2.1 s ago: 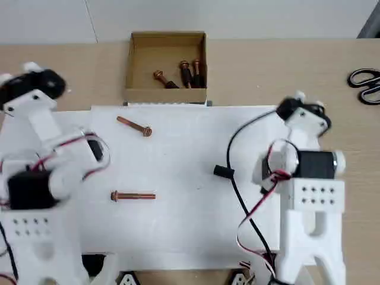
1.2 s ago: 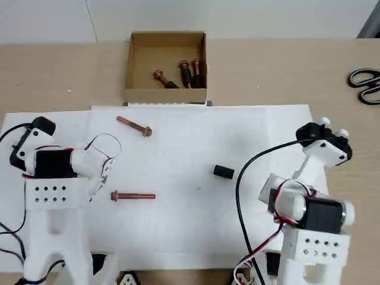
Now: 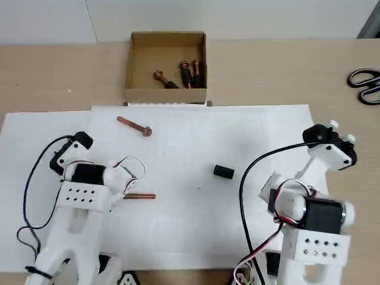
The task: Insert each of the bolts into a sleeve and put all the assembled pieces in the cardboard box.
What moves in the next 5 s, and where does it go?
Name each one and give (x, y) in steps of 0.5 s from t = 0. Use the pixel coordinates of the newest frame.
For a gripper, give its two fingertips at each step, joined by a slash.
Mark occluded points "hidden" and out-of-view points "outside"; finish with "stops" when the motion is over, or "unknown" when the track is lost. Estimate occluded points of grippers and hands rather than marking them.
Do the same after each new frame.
copper bolt: (132, 196) (132, 196) (132, 195) (132, 197) (128, 199) (119, 163) (93, 135) (79, 136) (120, 154) (139, 161) (149, 162)
black sleeve: hidden hidden hidden hidden hidden hidden (250, 169) (217, 173) (181, 189) (173, 191) (170, 192)
left gripper: (115, 202)/(122, 186) (118, 203)/(126, 187) (119, 200)/(126, 189) (119, 197)/(123, 191) (118, 195)/(122, 190) (111, 157)/(117, 153) (82, 126)/(93, 123) (66, 131)/(82, 124) (108, 149)/(124, 144) (128, 154)/(143, 150) (138, 155)/(152, 151)
right gripper: (274, 189)/(281, 196) (274, 189)/(281, 196) (274, 189)/(281, 196) (274, 189)/(281, 196) (274, 189)/(281, 196) (273, 189)/(281, 195) (252, 177)/(264, 176) (209, 177)/(223, 169) (175, 195)/(187, 184) (166, 196)/(179, 185) (163, 197)/(177, 185)

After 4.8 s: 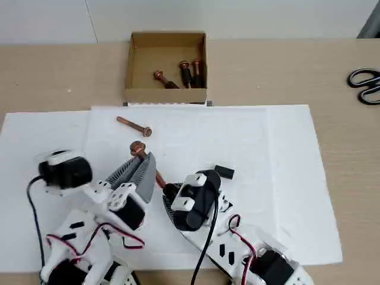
copper bolt: (148, 164) (150, 159) (157, 163) (162, 168) (166, 173) (168, 177) (171, 182) (174, 186) (177, 191) hidden hidden
left gripper: (137, 156)/(151, 152) (140, 153)/(154, 148) (146, 155)/(160, 151) (151, 159)/(165, 157) (156, 164)/(171, 164) (160, 170)/(174, 173) (163, 177)/(178, 183) (161, 177)/(177, 185) (148, 170)/(170, 174) (121, 164)/(137, 165) (90, 158)/(97, 157)
right gripper: (163, 197)/(177, 185) (163, 197)/(177, 185) (166, 193)/(180, 182) (168, 194)/(181, 182) (170, 194)/(182, 182) (169, 194)/(181, 181) (168, 194)/(181, 181) (169, 194)/(182, 182) (171, 196)/(184, 185) (197, 183)/(210, 176) (229, 167)/(242, 163)

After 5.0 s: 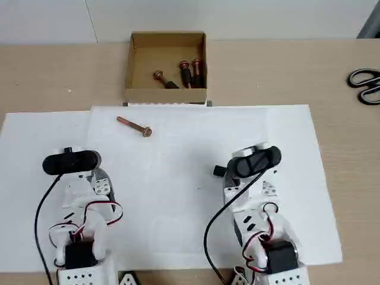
copper bolt: hidden hidden (212, 80) (188, 63) (176, 59) (175, 62) (176, 67) stops
left gripper: (90, 158)/(97, 157) (95, 159)/(102, 158) (99, 160)/(106, 158) stops
right gripper: (229, 167)/(242, 163) (219, 132)/(232, 128) (209, 98)/(221, 94) (184, 73)/(196, 68) (171, 67)/(183, 63) (172, 67)/(186, 63) (175, 68)/(193, 63) (187, 88)/(206, 85) (203, 118)/(219, 119) (213, 139)/(223, 150) (221, 149)/(221, 167)

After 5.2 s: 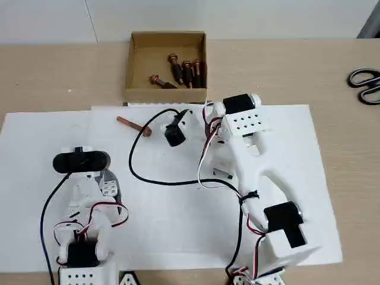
left gripper: (99, 160)/(106, 159) (99, 160)/(106, 159) (99, 160)/(106, 159) (99, 160)/(106, 159) (99, 160)/(106, 159) (76, 167)/(84, 165) (86, 152)/(95, 150) (89, 122)/(101, 125) (109, 116)/(118, 128) (127, 118)/(128, 134) (132, 118)/(131, 133)
right gripper: (223, 152)/(220, 170) (225, 162)/(221, 178) (225, 165)/(222, 178) (224, 163)/(222, 175) (218, 149)/(220, 160) (232, 141)/(242, 144) (270, 176)/(279, 181) (271, 178)/(280, 184) (270, 180)/(278, 186) stops

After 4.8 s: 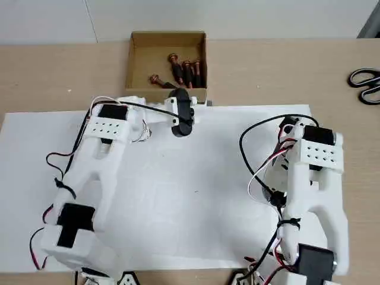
left gripper: (133, 121)/(132, 137) (131, 112)/(130, 128) (131, 115)/(130, 130) (132, 118)/(130, 132) (133, 119)/(131, 132) (135, 119)/(133, 131) (136, 120)/(134, 131) (138, 121)/(136, 130) (142, 124)/(140, 133) (143, 126)/(142, 134) (146, 118)/(145, 125)

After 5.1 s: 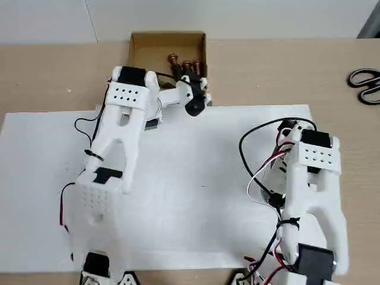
copper bolt: hidden (145, 117) (145, 117) (145, 116) (145, 116) (145, 112) (145, 108) (145, 100) (142, 87) (128, 115) (119, 130)
left gripper: (146, 116)/(146, 123) (141, 118)/(144, 129) (130, 113)/(135, 126) (129, 109)/(135, 123) (138, 109)/(142, 123) (140, 107)/(143, 118) (142, 104)/(145, 113) (143, 98)/(145, 104) (139, 85)/(143, 91) (125, 110)/(131, 116) (114, 127)/(124, 128)
right gripper: (268, 183)/(277, 188) (268, 183)/(277, 188) (268, 183)/(277, 188) (268, 183)/(277, 188) (268, 183)/(277, 188) (268, 183)/(277, 188) (268, 183)/(277, 188) (267, 180)/(276, 185) (260, 168)/(270, 172) (244, 161)/(256, 161) (222, 158)/(235, 155)

